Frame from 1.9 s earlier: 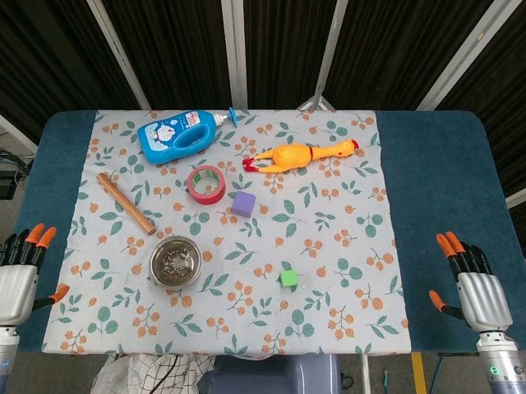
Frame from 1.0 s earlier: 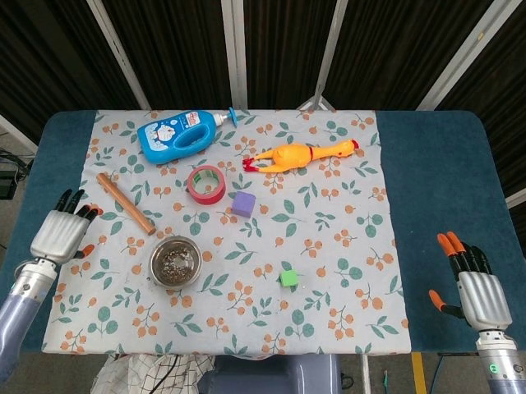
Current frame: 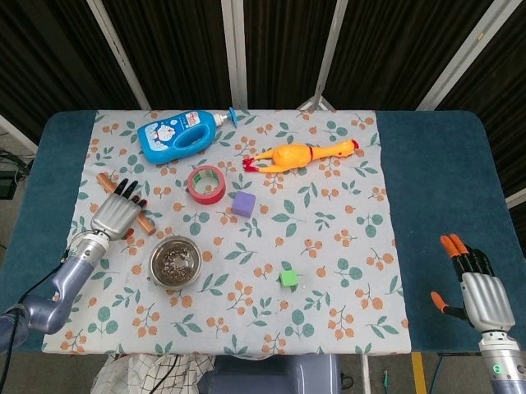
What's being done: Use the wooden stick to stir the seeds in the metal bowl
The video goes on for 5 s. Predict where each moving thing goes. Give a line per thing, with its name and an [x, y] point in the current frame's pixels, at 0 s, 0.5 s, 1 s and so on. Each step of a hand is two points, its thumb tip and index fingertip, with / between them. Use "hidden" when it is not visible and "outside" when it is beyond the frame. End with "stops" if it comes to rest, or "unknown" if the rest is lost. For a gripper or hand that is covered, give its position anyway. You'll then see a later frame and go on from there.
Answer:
wooden stick: [126, 204] [124, 206] [119, 214] [115, 222] [121, 214] [122, 204] [129, 203] [148, 202] [174, 213] [179, 231] [171, 243]
left robot hand: [131, 231]/[145, 204] [139, 231]/[151, 207] [145, 229]/[154, 209] [147, 226]/[154, 209] [150, 217]/[155, 201] [147, 206]/[150, 188] [151, 202]/[151, 183] [163, 202]/[163, 184] [181, 211]/[182, 197] [182, 229]/[184, 216] [170, 239]/[173, 226]

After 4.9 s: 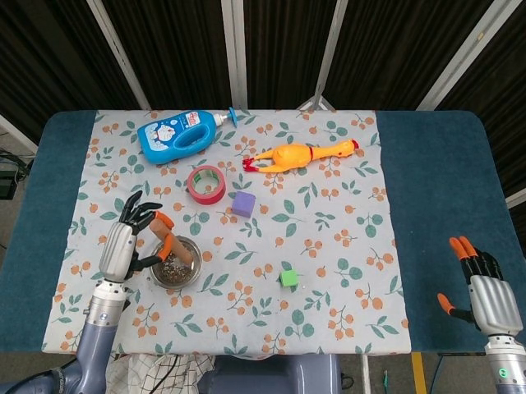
wooden stick: [171, 241] [174, 247] [174, 252] [174, 252] [176, 248] [174, 249] [169, 252] [167, 251] [168, 238] [154, 212] [108, 208]
left robot hand: [169, 237]/[172, 225] [175, 244]/[177, 232] [178, 251]/[181, 240] [179, 252]/[182, 241] [181, 250]/[184, 238] [179, 250]/[182, 239] [173, 253]/[175, 241] [172, 251]/[174, 240] [174, 241]/[177, 230] [166, 216]/[169, 202] [134, 210]/[135, 192]

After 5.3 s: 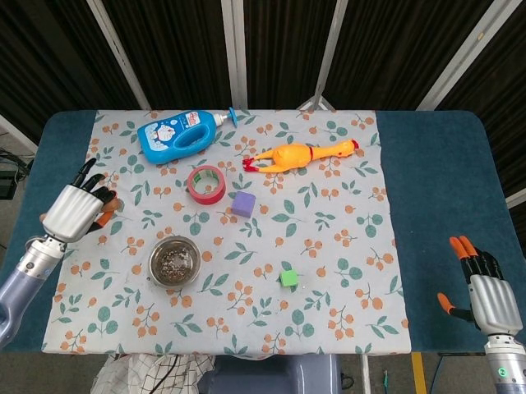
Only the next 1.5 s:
wooden stick: [80, 211] [79, 225] [94, 216] [111, 203]
left robot hand: [112, 212]/[114, 195] [112, 224]/[116, 209] [120, 226]/[126, 208] [131, 229]/[137, 200]

